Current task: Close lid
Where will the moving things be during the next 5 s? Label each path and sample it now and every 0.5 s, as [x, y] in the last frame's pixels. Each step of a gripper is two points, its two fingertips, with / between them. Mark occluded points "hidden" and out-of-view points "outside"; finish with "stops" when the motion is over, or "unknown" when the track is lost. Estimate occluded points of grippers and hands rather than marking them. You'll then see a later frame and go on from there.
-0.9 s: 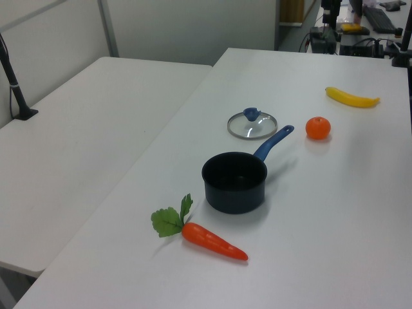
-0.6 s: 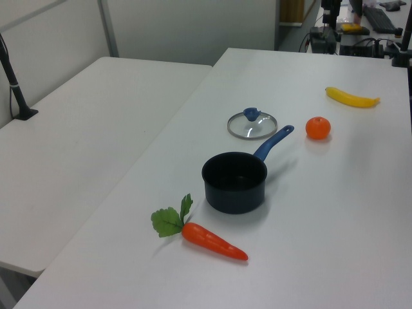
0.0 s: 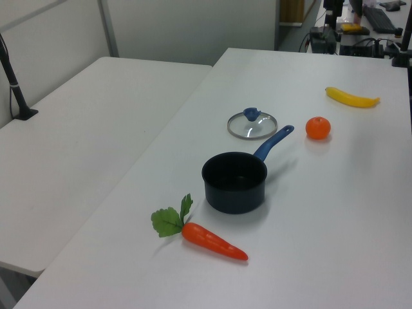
gripper: [338, 16]/[330, 23] [339, 16]/[330, 23] [337, 16]/[328, 23] [322, 23]/[310, 31] [288, 56]/[271, 64] [266, 91]/[247, 98] [261, 98]/[242, 105] [261, 107]/[243, 114] [260, 107]/[243, 113] [260, 112]/[244, 118] [258, 114]/[246, 119]

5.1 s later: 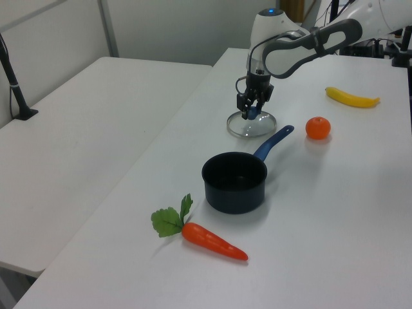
glass lid with blue knob: [252, 123] [253, 99] [249, 94] [238, 115] [236, 144] [236, 164] [234, 166] [234, 172] stops
gripper: [257, 113]/[245, 118] [258, 89]/[245, 93] [255, 83]/[242, 86] [243, 104]/[229, 108] [241, 130]/[227, 138] [241, 151]/[227, 161] [239, 152]/[225, 161] [239, 158]/[225, 167] [244, 159]/[224, 172] [244, 127]/[219, 138] [277, 65]/[258, 76]

